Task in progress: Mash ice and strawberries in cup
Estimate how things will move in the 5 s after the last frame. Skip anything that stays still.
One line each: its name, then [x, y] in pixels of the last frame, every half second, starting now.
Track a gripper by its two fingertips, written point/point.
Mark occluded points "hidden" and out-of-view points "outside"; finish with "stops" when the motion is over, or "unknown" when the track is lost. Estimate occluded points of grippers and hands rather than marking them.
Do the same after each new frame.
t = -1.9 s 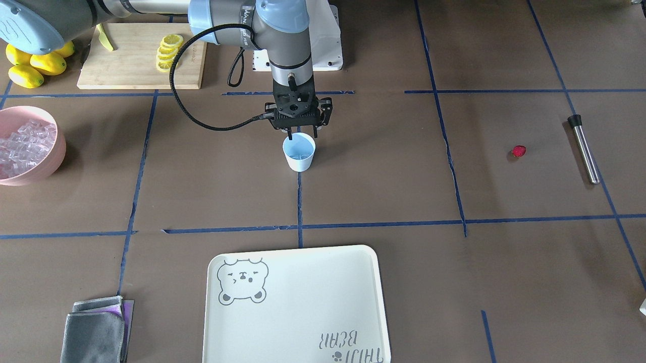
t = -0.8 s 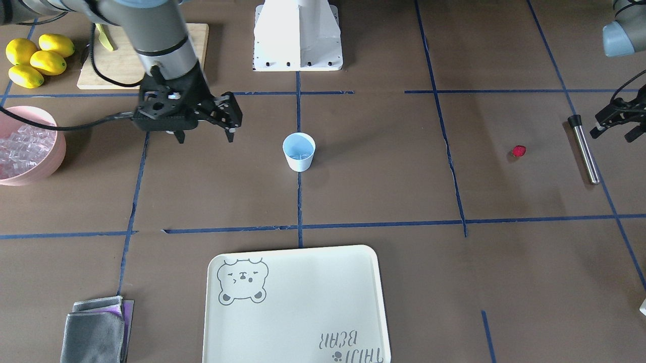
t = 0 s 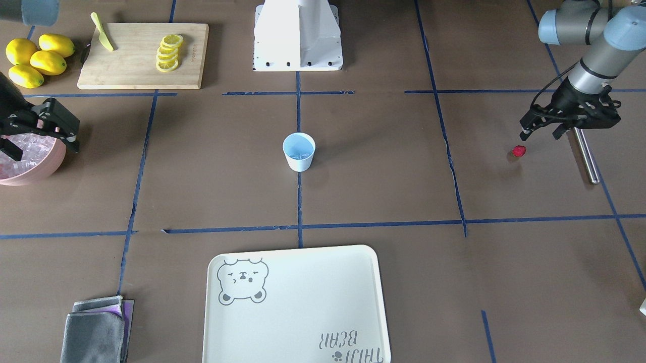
red strawberry: [518, 151] [518, 151] [518, 151] [518, 151] [518, 151] [519, 151] [516, 146] [513, 142] [482, 137] [421, 134] [362, 135]
robot's left gripper: [555, 137]/[524, 138] [535, 141]/[506, 143] [530, 149]/[502, 152] [530, 150]/[504, 153] [528, 151]/[506, 153] [527, 151]/[508, 153] [523, 152]/[513, 153] [521, 146]/[511, 147] [497, 138]/[487, 139] [413, 126]/[401, 129] [355, 131]/[343, 134]
robot's right gripper: [75, 148]/[22, 156] [47, 148]/outside [46, 148]/outside [46, 147]/outside [46, 148]/outside [46, 148]/outside [46, 148]/outside [46, 147]/outside [39, 146]/outside outside outside

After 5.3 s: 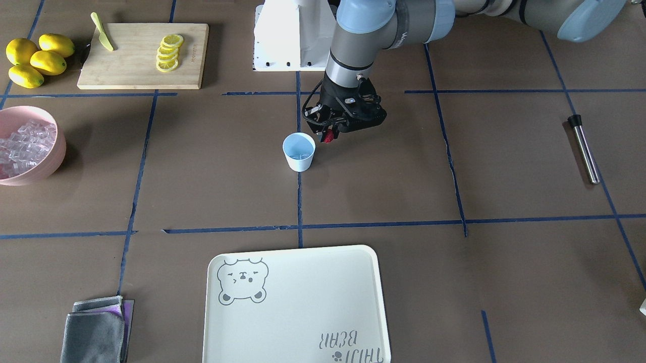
red strawberry: [328, 136] [318, 139] [308, 141] [303, 147] [304, 152] stops
robot's left gripper: [334, 136]/[322, 139] [312, 139]/[300, 141] [308, 141]/[296, 144] [312, 141]/[292, 144] [324, 137]/[289, 143] [366, 134]/[328, 139] [438, 128]/[400, 129] [523, 127]/[484, 126] [583, 127]/[543, 126] [597, 147]/[562, 145] [605, 156]/[572, 155]

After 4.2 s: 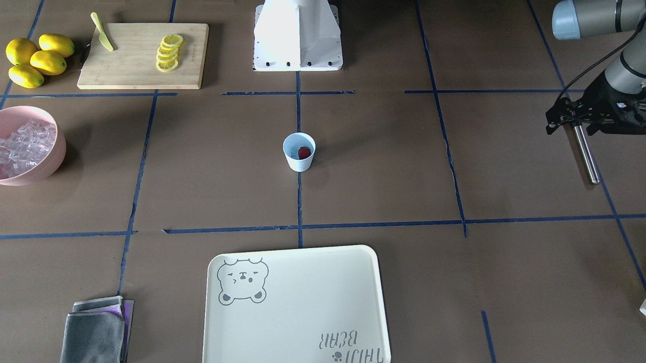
robot's left gripper: [588, 133]/[550, 132] [602, 153]/[567, 151] [606, 157]/[574, 156] [606, 161]/[574, 160] [605, 165]/[573, 164] [605, 168]/[573, 168] [606, 167]/[575, 167] [603, 168]/[577, 168] [594, 170]/[584, 170] [602, 174]/[593, 173] [629, 194]/[618, 192]

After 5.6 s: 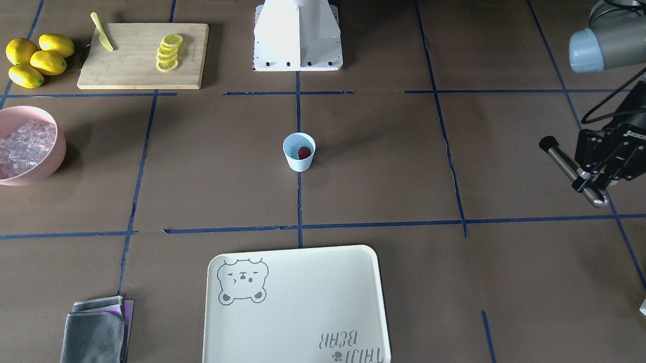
steel muddler with black tip: [573, 171] [475, 154] [397, 121] [349, 102] [331, 98] [315, 98] [309, 108] [303, 118] [298, 127] [299, 130] [300, 133]
robot's left gripper: [597, 195]/[583, 191] [490, 171]/[476, 164] [398, 131]/[385, 121] [356, 86]/[344, 76] [335, 87]/[323, 78] [321, 92]/[309, 83] [311, 108]/[299, 99] [304, 122]/[292, 113] [300, 124]/[289, 116] [301, 128]/[290, 120] [301, 130]/[291, 122]

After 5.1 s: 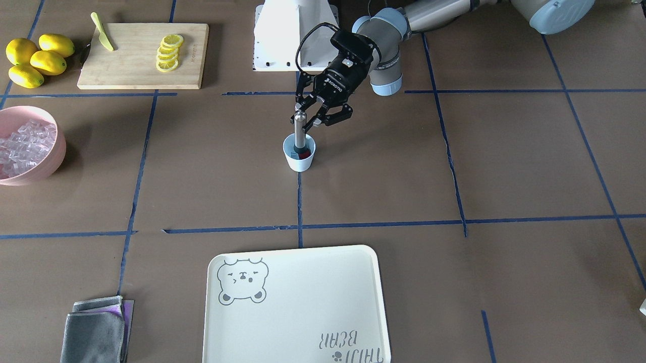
steel muddler with black tip: [300, 134] [301, 137] [302, 137] [304, 136] [304, 134] [309, 133] [334, 142] [359, 152] [450, 184] [513, 186] [549, 169]
robot's left gripper: [301, 130]/[291, 122] [301, 131]/[291, 124] [302, 132]/[292, 124] [302, 133]/[292, 125] [303, 134]/[293, 126] [300, 126]/[290, 118] [300, 108]/[288, 98] [347, 144]/[334, 133] [463, 209]/[450, 201] [553, 209]/[542, 205] [579, 182]/[571, 181]

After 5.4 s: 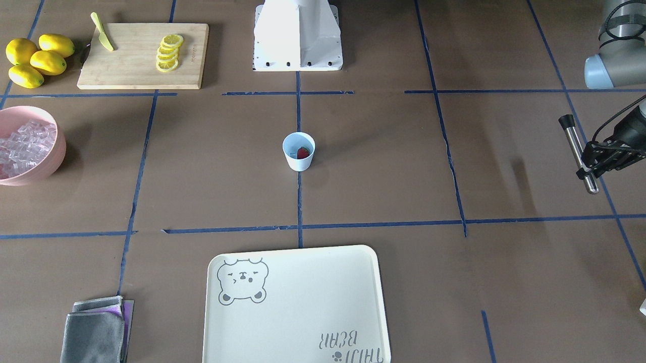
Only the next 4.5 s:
robot's left gripper: [589, 178]/[580, 177] [599, 180]/[589, 179] [591, 179]/[582, 179] [588, 177]/[579, 177] [589, 175]/[579, 175] [603, 175]/[575, 174] [610, 173]/[579, 170] outside/[628, 153] outside outside

